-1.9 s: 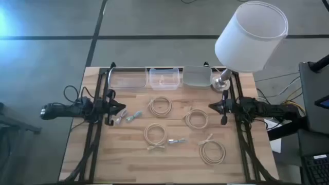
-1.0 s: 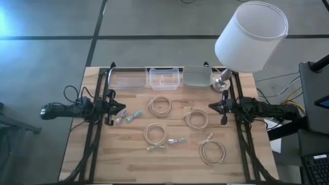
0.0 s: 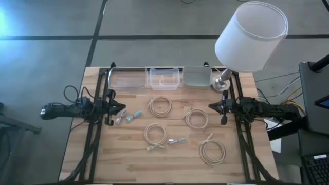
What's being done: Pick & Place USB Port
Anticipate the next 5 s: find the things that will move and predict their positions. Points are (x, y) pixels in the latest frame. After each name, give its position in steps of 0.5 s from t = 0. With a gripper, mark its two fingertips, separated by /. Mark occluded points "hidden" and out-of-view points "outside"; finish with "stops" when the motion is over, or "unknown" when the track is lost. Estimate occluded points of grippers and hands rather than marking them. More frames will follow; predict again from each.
robot's left gripper: (126, 106)/(126, 107) (126, 106)/(126, 107) (126, 106)/(126, 107) (126, 106)/(126, 107) (126, 106)/(126, 107) (126, 106)/(126, 107) (126, 106)/(126, 107) (130, 108)/(129, 112) (131, 106)/(130, 113) (135, 106)/(135, 113) (140, 106)/(139, 113)
robot's right gripper: (208, 106)/(209, 106) (208, 106)/(209, 106) (208, 106)/(209, 106) (208, 106)/(209, 106) (208, 106)/(209, 106) (208, 106)/(209, 106) (208, 106)/(209, 106) (208, 106)/(209, 106) (209, 106)/(209, 106) (212, 100)/(212, 99) (214, 89)/(214, 88)

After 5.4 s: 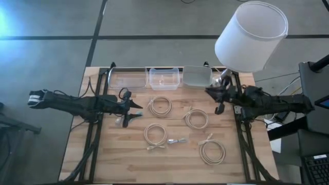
coiled beige cable: (160, 106) (160, 106) (160, 106) (160, 106) (160, 106) (160, 106) (158, 104) (147, 89) (135, 73) (133, 70) (133, 73)
robot's left gripper: (142, 108)/(142, 114) (148, 110)/(148, 117) (157, 116)/(156, 122) (163, 115)/(162, 121) (161, 112)/(160, 118) (160, 115)/(160, 116) (161, 115)/(161, 117) (149, 96)/(150, 98) (140, 77)/(141, 78) (141, 74)/(142, 74) (142, 75)/(143, 75)
robot's right gripper: (204, 90)/(205, 89) (189, 100)/(190, 95) (183, 109)/(184, 104) stops

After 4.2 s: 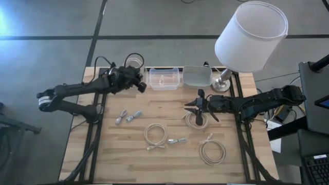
coiled beige cable: (133, 69) (133, 71) (133, 74) (133, 77) stops
coiled beige cable: (155, 136) (155, 136) (155, 136) (155, 136) (155, 136) (155, 136) (155, 136) (155, 136) (155, 135) (153, 126) (151, 105)
robot's left gripper: (141, 75)/(142, 76) (141, 73)/(143, 73) (141, 75)/(143, 76) (141, 75)/(144, 76) (141, 71)/(145, 74) (150, 95)/(151, 99) (155, 118)/(154, 124) (157, 122)/(157, 127) (157, 124)/(157, 127) (157, 118)/(158, 119) (147, 92)/(148, 93)
robot's right gripper: (184, 108)/(185, 106) (184, 108)/(184, 106) (184, 108)/(184, 106) (184, 108)/(185, 106) (184, 108)/(185, 106) (183, 107)/(183, 103) (176, 111)/(177, 105) stops

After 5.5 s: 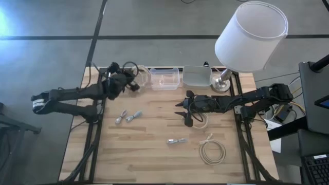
coiled beige cable: (139, 77) (127, 73) (124, 75) (120, 76) stops
robot's left gripper: (131, 68)/(132, 69) (119, 65)/(120, 65) (115, 62)/(116, 63) (120, 71)/(121, 72) (120, 73)/(121, 74) (118, 67)/(121, 73) (120, 69)/(123, 76) (134, 78)/(136, 84) (141, 90)/(141, 96) (145, 99)/(144, 106) (149, 108)/(148, 115)
robot's right gripper: (175, 112)/(175, 106) (175, 113)/(176, 106) (175, 113)/(176, 107) (175, 113)/(176, 107) (175, 113)/(176, 107) (175, 113)/(176, 107) (175, 113)/(176, 107) (175, 113)/(176, 107) (177, 114)/(178, 108) (178, 114)/(179, 109) (181, 125)/(182, 120)

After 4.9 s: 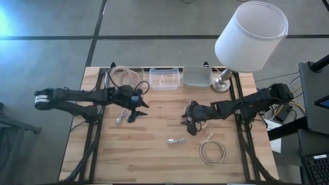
coiled beige cable: (196, 119) (196, 119) (196, 119) (194, 117) (187, 105) (180, 94) (173, 85) (168, 79) (163, 74) (162, 76) (161, 78)
robot's right gripper: (180, 123)/(181, 117) (186, 129)/(188, 124) (189, 128)/(191, 123) (187, 128)/(190, 124) (187, 126)/(187, 125) (176, 115)/(176, 115) (166, 88)/(166, 87) (160, 80)/(160, 80) (155, 79)/(155, 79) (155, 78)/(156, 77) (152, 79)/(156, 77)

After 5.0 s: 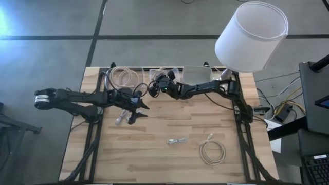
coiled beige cable: (212, 151) (212, 151) (212, 151) (212, 151) (212, 151) (212, 151) (209, 149) (202, 142) (189, 125) (171, 101) (169, 84)
robot's right gripper: (152, 79)/(156, 77) (153, 88)/(156, 84) (171, 107)/(173, 102) (187, 132)/(189, 125) (203, 142)/(205, 136) (209, 144)/(210, 138) (209, 140)/(210, 137) (204, 138)/(204, 138) (189, 119)/(189, 118) (173, 89)/(173, 88) (173, 68)/(173, 68)

